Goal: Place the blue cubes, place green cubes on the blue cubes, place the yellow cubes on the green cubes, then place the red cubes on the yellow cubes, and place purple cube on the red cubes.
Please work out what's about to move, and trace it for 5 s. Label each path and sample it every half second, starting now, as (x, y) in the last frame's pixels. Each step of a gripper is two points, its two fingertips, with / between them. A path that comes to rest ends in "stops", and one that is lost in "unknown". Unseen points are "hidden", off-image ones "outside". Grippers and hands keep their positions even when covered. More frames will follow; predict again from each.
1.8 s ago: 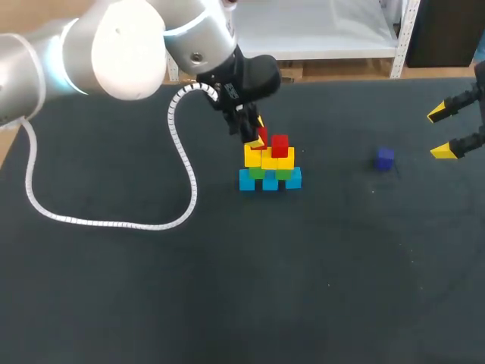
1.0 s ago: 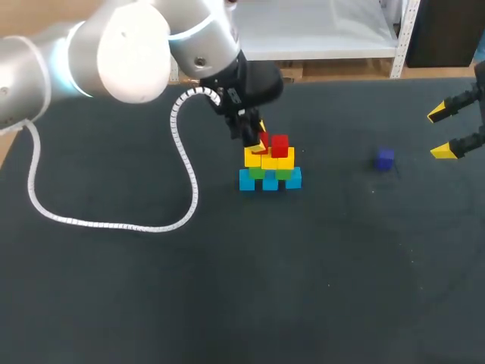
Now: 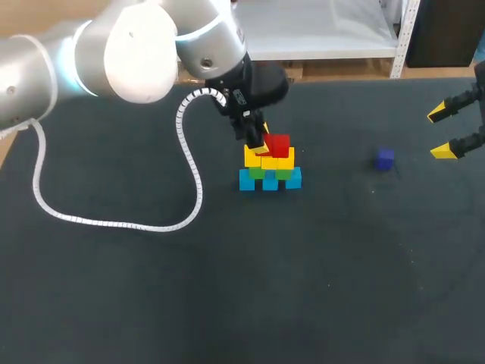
robot's left gripper: (264, 137)/(263, 149) (263, 137)/(263, 150) (263, 135)/(262, 151) (259, 109)/(259, 144) (217, 93)/(220, 129) (156, 109)/(159, 145) (122, 107)/(124, 145) (122, 103)/(120, 141) stops
robot's right gripper: (434, 153)/(431, 120) (434, 153)/(431, 120) (434, 153)/(431, 120) (434, 153)/(431, 120) (434, 153)/(431, 120) (434, 153)/(431, 120) (434, 153)/(431, 120) (437, 151)/(434, 117) (405, 155)/(412, 124) (394, 169)/(402, 138) (389, 172)/(396, 142)

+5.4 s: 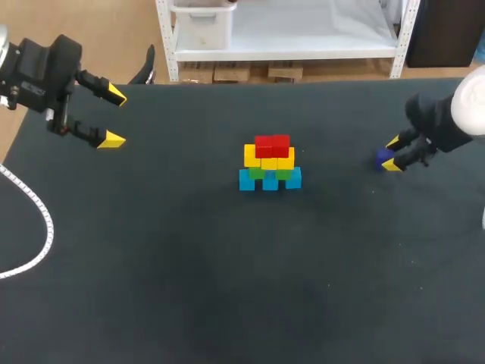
purple cube: (385, 158) (382, 148) (366, 128) (339, 123) (313, 128) (286, 133) (276, 134) stops
robot's right gripper: (387, 167)/(390, 150) (387, 160)/(389, 150) (373, 129)/(374, 118) (340, 129)/(338, 116) (300, 131)/(300, 118) (282, 140)/(282, 128) (278, 139)/(278, 127) stops

